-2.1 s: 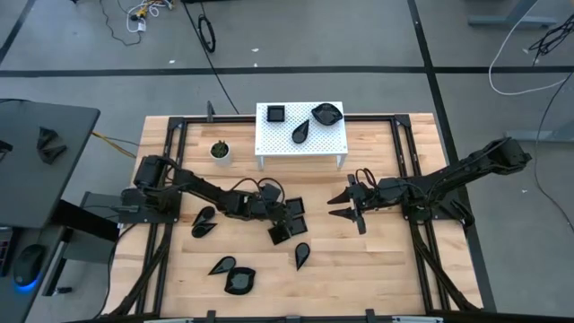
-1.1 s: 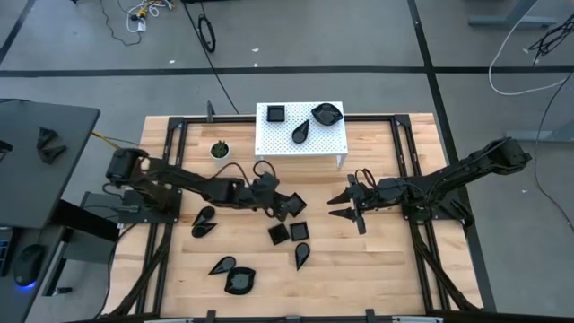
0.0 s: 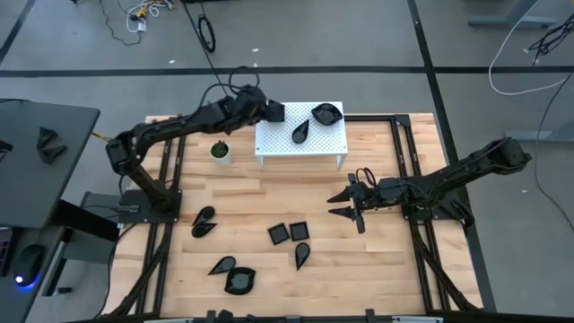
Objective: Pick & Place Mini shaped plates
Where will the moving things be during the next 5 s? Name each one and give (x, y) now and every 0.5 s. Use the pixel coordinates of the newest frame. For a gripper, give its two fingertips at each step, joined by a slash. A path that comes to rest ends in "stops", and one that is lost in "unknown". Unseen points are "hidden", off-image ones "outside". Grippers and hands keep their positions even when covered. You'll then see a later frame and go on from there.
robot's left gripper: (268, 106)/(268, 106) (269, 109)/(270, 109) (271, 110)/(275, 112) (277, 124)/(277, 124) (279, 115)/(279, 115) (263, 156)/(263, 156) (251, 229)/(253, 232) (223, 224)/(232, 228) (270, 220)/(276, 226) (268, 222)/(275, 229) (273, 227)/(273, 227)

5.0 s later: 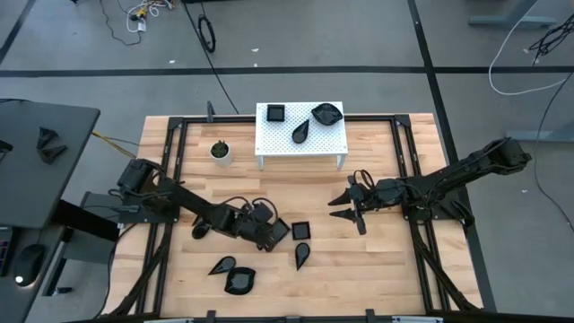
black square mini plate: (278, 231) (283, 188) (282, 132) (278, 110) stops
robot's left gripper: (273, 227)/(273, 227) (278, 181)/(278, 182) (277, 109)/(278, 109) (270, 108)/(270, 108) (266, 108)/(270, 109) (271, 120)/(278, 123) (251, 203)/(257, 209) (218, 274)/(225, 278) (219, 298)/(224, 301) (219, 286)/(219, 286) (215, 277)/(216, 277)

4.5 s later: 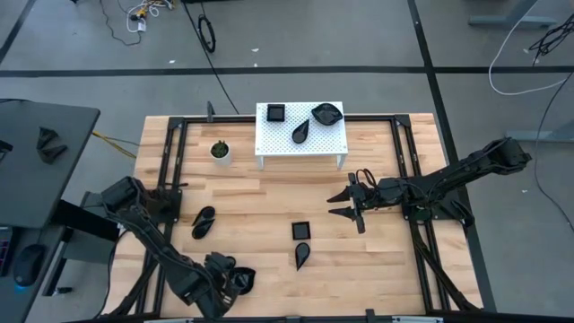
black teardrop mini plate: (223, 266) (223, 265) (222, 264) (222, 264) hidden hidden (250, 216) (256, 205) (256, 205) (256, 205) (263, 211)
robot's left gripper: (219, 286)/(219, 286) (215, 277)/(216, 277) (207, 241)/(208, 241) (206, 273)/(212, 274) (222, 236)/(223, 237) (200, 263)/(204, 266) (236, 249)/(236, 250) (251, 233)/(252, 234) (260, 205)/(263, 212) (248, 189)/(249, 190) (252, 221)/(252, 221)

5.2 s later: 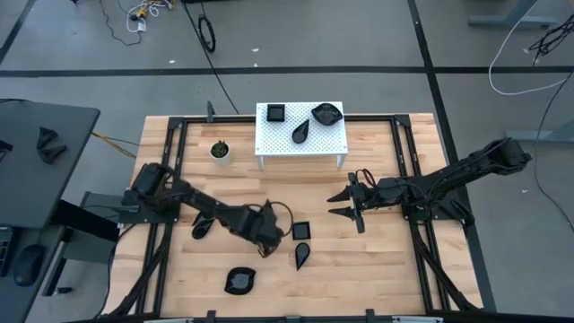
black teardrop mini plate: (266, 213) (265, 213) (264, 210) (266, 205) (267, 199) (269, 197) (270, 199) (276, 201) (287, 205) (300, 148) (302, 128)
robot's left gripper: (262, 232)/(262, 233) (255, 221)/(260, 225) (260, 203)/(267, 208) (257, 199)/(263, 203) (273, 190)/(274, 191) (268, 201)/(275, 205) (272, 200)/(276, 202) (274, 200)/(274, 201) (280, 200)/(280, 200) (302, 146)/(302, 146) (299, 122)/(299, 122)

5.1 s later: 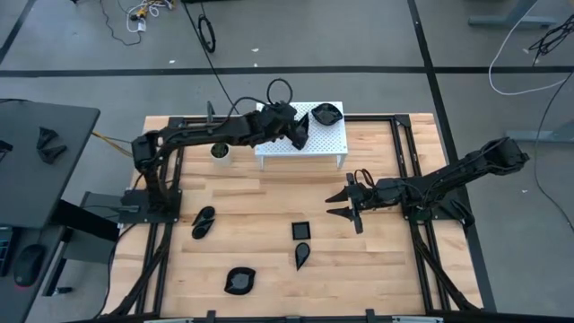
black leaf-shaped mini plate: (239, 281) (239, 281) (239, 281) (239, 281) (240, 280) (243, 278) (246, 276) (248, 274) (248, 274) (250, 273) (255, 271)
robot's left gripper: (298, 123)/(298, 123) (297, 124)/(298, 124) (297, 125)/(299, 127) (281, 150)/(285, 154) (249, 221)/(253, 225) (229, 282)/(235, 286) (239, 273)/(245, 277) (243, 273)/(248, 279) (229, 269)/(235, 273) (240, 265)/(243, 268) (252, 257)/(252, 257)

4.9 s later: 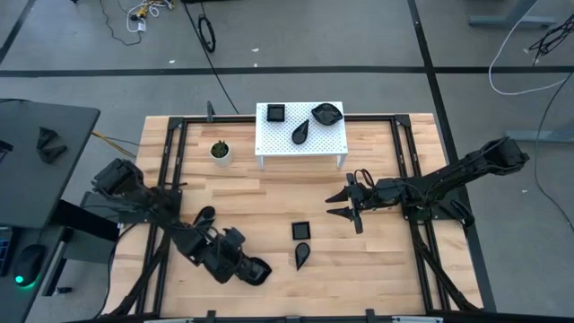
black leaf-shaped mini plate: (255, 271) (255, 269) (255, 268) (255, 266) (258, 263) (295, 229) (324, 213) stops
robot's left gripper: (249, 259)/(249, 259) (261, 255)/(261, 255) (245, 257)/(250, 264) (244, 259)/(249, 266) (251, 258)/(251, 258) (287, 218)/(287, 218) (324, 204)/(324, 204) (322, 201)/(323, 203) (314, 204)/(318, 209) (274, 230)/(277, 235) (277, 229)/(279, 233)
robot's right gripper: (327, 211)/(326, 202) (327, 211)/(326, 202) (327, 211)/(326, 202) (327, 211)/(326, 202) (327, 211)/(326, 202) (331, 213)/(329, 204) (358, 222)/(354, 213) (351, 213)/(350, 204) (342, 215)/(343, 207) (338, 205)/(342, 198) (334, 206)/(336, 202)

